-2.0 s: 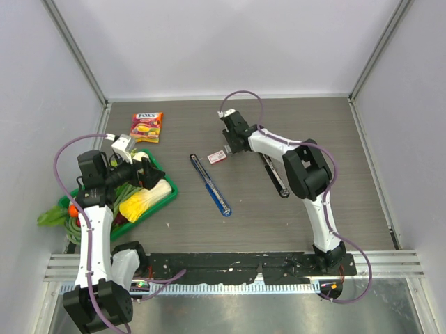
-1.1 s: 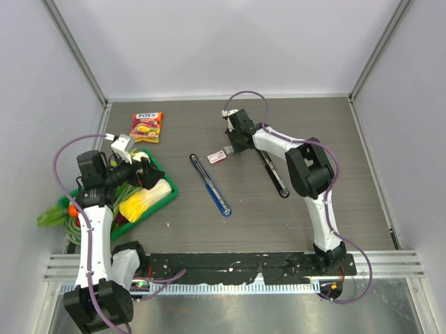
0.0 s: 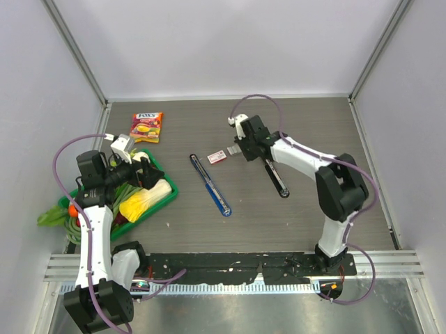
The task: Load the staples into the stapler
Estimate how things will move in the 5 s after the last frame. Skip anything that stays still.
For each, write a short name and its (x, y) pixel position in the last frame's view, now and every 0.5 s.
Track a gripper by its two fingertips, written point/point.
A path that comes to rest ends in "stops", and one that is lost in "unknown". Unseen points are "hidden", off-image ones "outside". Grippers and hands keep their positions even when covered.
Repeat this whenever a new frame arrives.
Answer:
robot's right gripper: (245, 156)/(247, 154) (246, 188)/(248, 186) (246, 193)/(249, 190) (244, 190)/(247, 187) (243, 185)/(245, 183) (217, 183)/(220, 182) (220, 192)/(223, 190) (221, 196)/(223, 195) stops

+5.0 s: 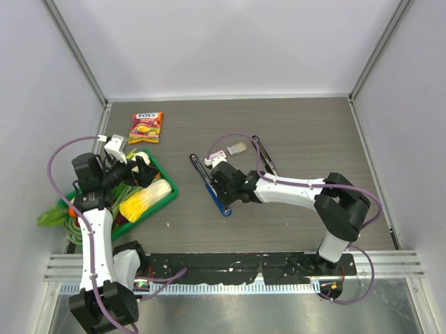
blue stapler: (210, 185) (210, 185) (210, 185) (206, 187) (217, 179) (225, 179) (225, 183) (226, 184) stops
robot's left gripper: (137, 162)/(158, 169) (137, 163)/(158, 169) (137, 163)/(158, 169) (137, 163)/(158, 169) (142, 158)/(161, 166) (178, 154)/(194, 162) (194, 158)/(204, 172) (196, 154)/(196, 174) (198, 160)/(196, 178) (197, 169)/(196, 177) (198, 165)/(197, 172)
robot's right gripper: (220, 200)/(222, 198) (219, 200)/(223, 198) (219, 201)/(224, 198) (223, 205)/(226, 203) (233, 196)/(235, 193) (246, 193)/(249, 190) (245, 196)/(247, 193) (247, 195)/(248, 192) stops

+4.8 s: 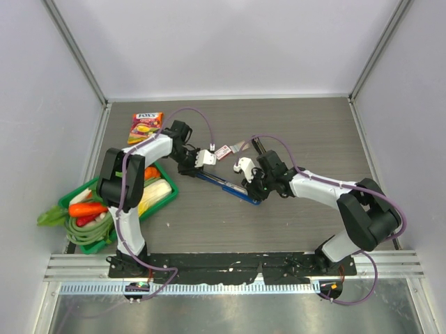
blue stapler: (227, 186) (232, 187) (236, 187) (236, 187) (236, 187) (234, 190) (228, 192) (220, 193) stops
robot's left gripper: (197, 170)/(196, 176) (214, 159)/(213, 166) (216, 152)/(218, 174) (220, 175)/(220, 190) (227, 177)/(227, 183) (226, 181)/(226, 185) (216, 186)/(217, 191) (212, 190)/(212, 196) (212, 192)/(212, 197) (213, 189)/(212, 199) (213, 184)/(213, 199)
robot's right gripper: (249, 197)/(251, 194) (247, 196)/(248, 192) (247, 196)/(248, 193) (246, 197)/(248, 193) (246, 197)/(248, 194) (247, 198)/(248, 195) (247, 198)/(249, 193) (249, 198)/(251, 192) (256, 188)/(258, 183) (264, 183)/(268, 179) (268, 176)/(272, 171)

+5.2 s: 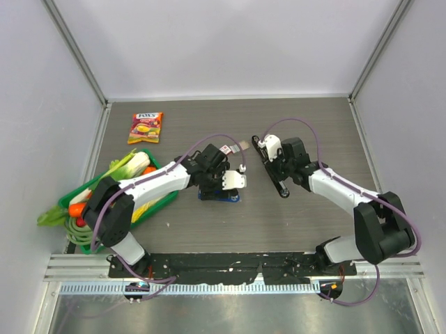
black stapler: (270, 168) (270, 168) (268, 168) (268, 169) (267, 169) (265, 170) (265, 173) (266, 177) (267, 181) stops
red and white staple box: (222, 152) (222, 152) hidden (209, 157) (207, 157) stops
small tray of staples: (240, 147) (237, 148) (232, 151) (229, 152) (228, 153) stops
robot's left gripper: (214, 177)/(214, 196) (209, 163)/(213, 188) (202, 155)/(211, 178) (204, 149)/(213, 171) (209, 150)/(218, 170) (213, 151)/(220, 171) (218, 151)/(223, 170) (218, 149)/(223, 169) (217, 149)/(222, 169) (219, 146)/(223, 166) (232, 153)/(229, 171)
robot's right gripper: (270, 173)/(275, 168) (274, 178)/(279, 173) (276, 177)/(279, 175) (275, 176)/(278, 173) (273, 176)/(275, 174) (273, 173)/(276, 171) (272, 176)/(275, 173) (274, 184)/(276, 181) (276, 189)/(278, 186) (279, 195)/(281, 192) (279, 194)/(280, 191)

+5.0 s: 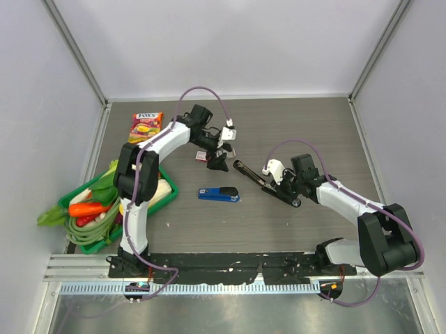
black stapler: (267, 184) (267, 184) (269, 184) (277, 187) (277, 189) (278, 189) (271, 187) (266, 184) stops
robot's left gripper: (232, 152)/(229, 171) (236, 165)/(234, 171) (239, 164)/(238, 170) (259, 170)/(257, 177) (260, 173)/(258, 182) (262, 173)/(260, 181) (266, 175)/(264, 183) (265, 175)/(263, 184) (223, 147)/(228, 170) (158, 153)/(178, 170) (145, 158)/(167, 170)
robot's right gripper: (279, 194)/(280, 191) (279, 194)/(280, 190) (279, 194)/(281, 191) (279, 193)/(281, 190) (281, 194)/(283, 189) (281, 194)/(284, 189) (288, 188)/(291, 184) (294, 201)/(297, 197) (290, 184)/(299, 173) (286, 179)/(296, 170) (285, 182)/(291, 176)

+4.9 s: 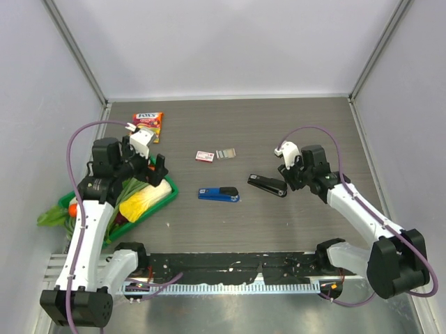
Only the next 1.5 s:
robot's left gripper: (146, 157)/(168, 170) (143, 160)/(165, 171) (133, 155)/(158, 162) (104, 145)/(136, 148)
robot's right gripper: (286, 180)/(292, 174) (285, 183)/(291, 178) (298, 158)/(321, 147) (326, 137)/(357, 132)

